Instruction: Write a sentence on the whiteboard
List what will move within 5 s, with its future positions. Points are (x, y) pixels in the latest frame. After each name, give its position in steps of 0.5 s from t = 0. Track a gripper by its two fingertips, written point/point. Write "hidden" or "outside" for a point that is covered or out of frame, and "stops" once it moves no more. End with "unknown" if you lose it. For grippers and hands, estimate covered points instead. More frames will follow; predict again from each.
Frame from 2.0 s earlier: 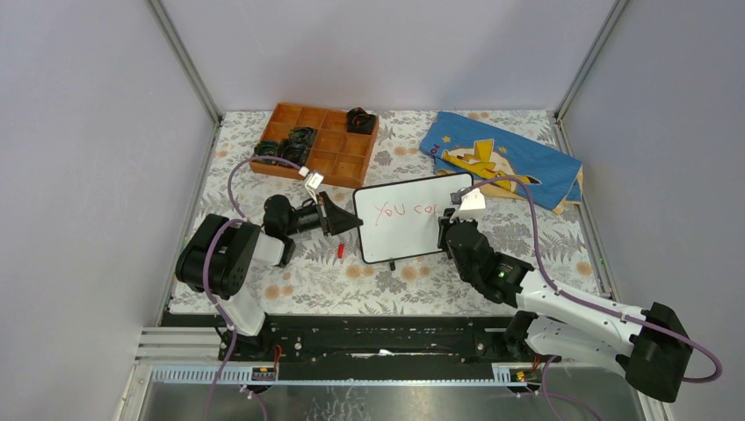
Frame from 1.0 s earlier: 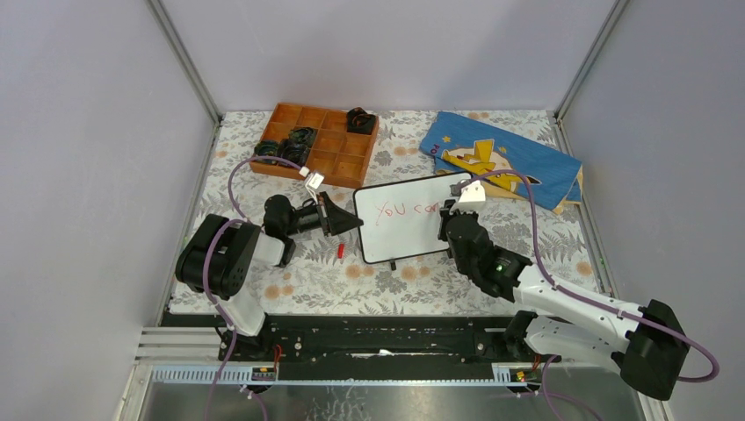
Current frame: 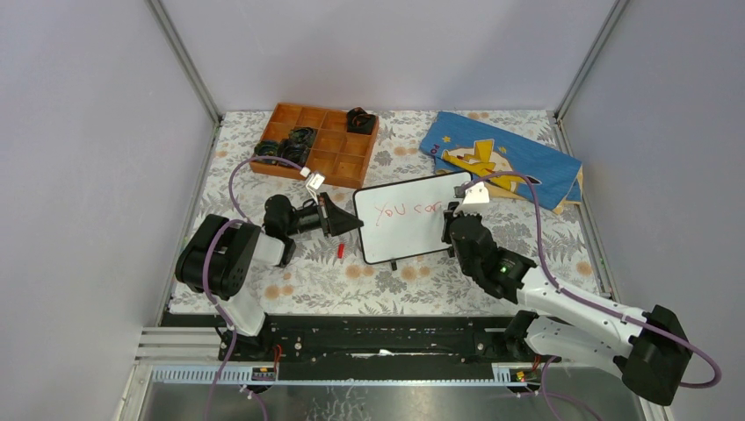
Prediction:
red marker: (451, 209) (453, 213) (450, 212) (425, 219) (420, 219) (417, 224) (415, 230) (410, 235) (403, 243) (399, 253) (397, 252)
robot's right gripper: (448, 212)/(450, 212) (451, 216)/(454, 216) (450, 205)/(453, 205) (415, 220)/(417, 218) (417, 215)/(419, 215) (413, 223)/(416, 222) (411, 227)/(413, 227) (407, 230)/(409, 229) (399, 241)/(401, 240) (395, 252)/(397, 251) (398, 246)/(400, 245)

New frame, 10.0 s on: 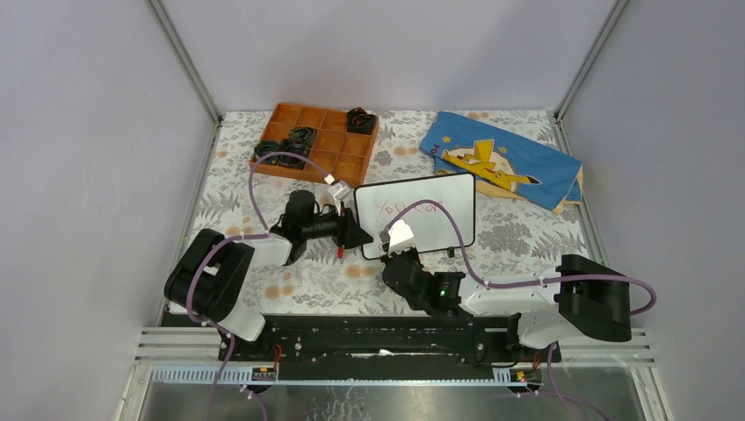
red marker: (387, 244) (398, 248) (403, 242) (403, 243) (403, 243) (405, 239) (403, 236) (406, 235) (418, 236) stops
robot's right gripper: (392, 246)/(394, 245) (399, 245)/(402, 244) (403, 240)/(405, 239) (400, 244)/(402, 243) (404, 247)/(407, 246) (408, 242)/(410, 242) (404, 238)/(406, 237) (403, 237)/(405, 237) (417, 230)/(419, 229) stops

